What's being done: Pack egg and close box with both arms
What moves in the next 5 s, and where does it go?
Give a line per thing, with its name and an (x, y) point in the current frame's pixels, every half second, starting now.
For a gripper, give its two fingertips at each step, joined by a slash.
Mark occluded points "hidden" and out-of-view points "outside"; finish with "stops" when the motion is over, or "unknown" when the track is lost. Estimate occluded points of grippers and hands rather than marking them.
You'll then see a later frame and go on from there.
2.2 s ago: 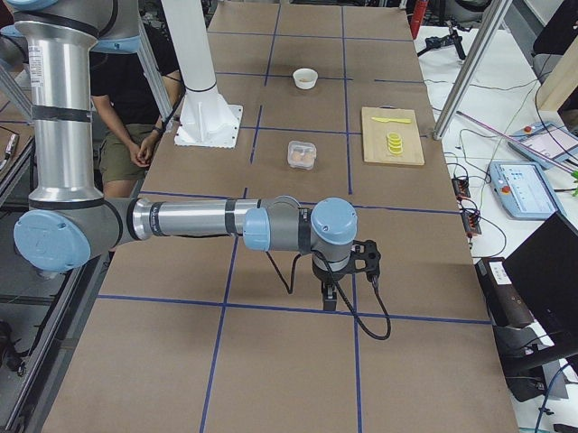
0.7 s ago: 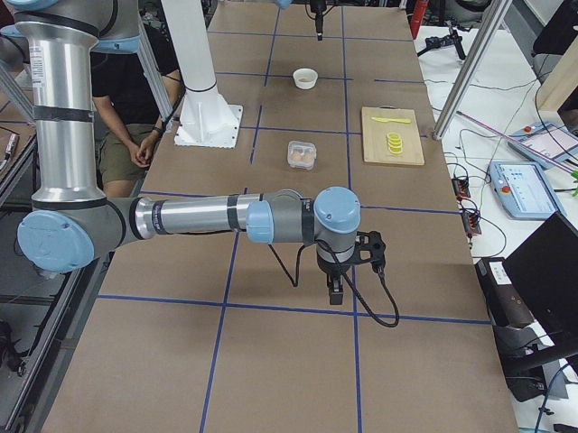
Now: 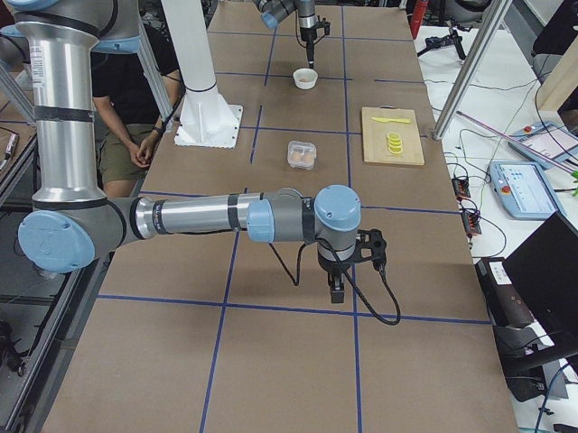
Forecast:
brown egg: (305, 79) (305, 79) (305, 79) (305, 79) (305, 79) (305, 79) (305, 79) (305, 79) (306, 78) (313, 78) (320, 78)
left gripper: (312, 69)/(312, 67) (310, 74)/(310, 72) (308, 79)/(308, 76) (306, 81)/(306, 78) (305, 81)/(305, 78) (303, 81)/(303, 78) (303, 81)/(303, 78) (303, 80)/(303, 78) (305, 80)/(305, 77) (313, 80)/(312, 77) (321, 80)/(319, 76)

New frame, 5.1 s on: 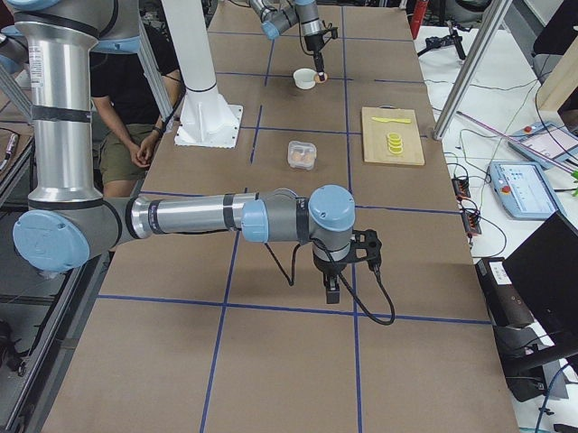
brown egg: (321, 78) (314, 106) (307, 132) (307, 142) (306, 150) (306, 150) hidden hidden hidden hidden (309, 150)
left gripper: (322, 80)/(321, 76) (315, 108)/(314, 103) (308, 134)/(307, 129) (306, 136)/(309, 133) (306, 135)/(310, 133) (308, 119)/(311, 116) (321, 93)/(323, 91) (335, 65)/(338, 63) (348, 42)/(349, 39) (349, 35)/(350, 33) (350, 31)/(351, 29)
right gripper: (332, 303)/(332, 298) (330, 302)/(330, 297) (329, 301)/(329, 296) (328, 300)/(328, 295) (327, 295)/(327, 290) (326, 267)/(327, 262) (317, 230)/(318, 225) (307, 192)/(307, 188) (300, 166)/(301, 162) (295, 145)/(296, 141) (301, 148)/(302, 144)

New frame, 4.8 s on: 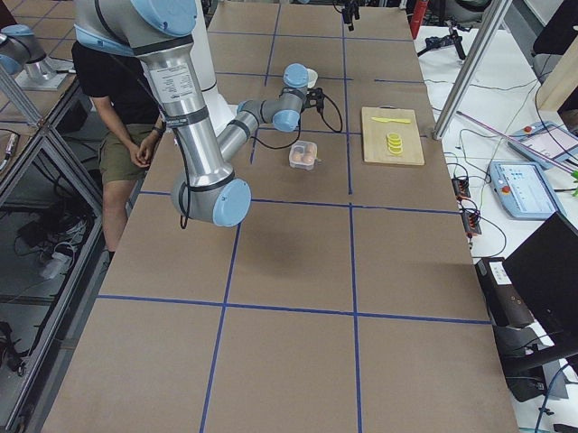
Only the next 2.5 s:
right gripper: (293, 132)/(294, 128) (314, 172)/(314, 168) (335, 213)/(335, 209) (337, 254)/(337, 249) (335, 295)/(336, 290) (334, 323)/(335, 318)

